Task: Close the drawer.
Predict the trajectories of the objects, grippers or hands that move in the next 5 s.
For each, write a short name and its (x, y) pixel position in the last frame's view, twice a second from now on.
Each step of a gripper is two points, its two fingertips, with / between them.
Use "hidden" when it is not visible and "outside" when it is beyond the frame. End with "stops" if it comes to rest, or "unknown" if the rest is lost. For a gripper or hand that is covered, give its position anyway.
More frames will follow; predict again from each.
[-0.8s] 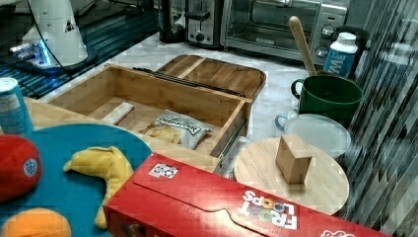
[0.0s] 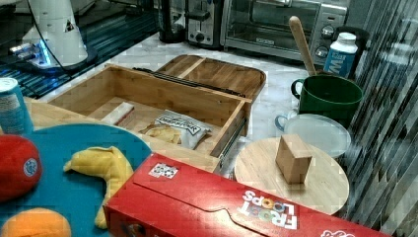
wooden drawer with black handle: (153, 119) (153, 119) (153, 119) (153, 119) (153, 119) (153, 119) (149, 123) (138, 132) (128, 141) (112, 156) (91, 174)
black robot gripper: outside outside (198, 29)/(201, 29) (194, 39)/(197, 39) (189, 55)/(191, 55) (183, 70)/(186, 70) (177, 83)/(179, 83) (169, 91)/(172, 91) (161, 99)/(165, 100) (147, 112)/(151, 113) (127, 130)/(132, 131)

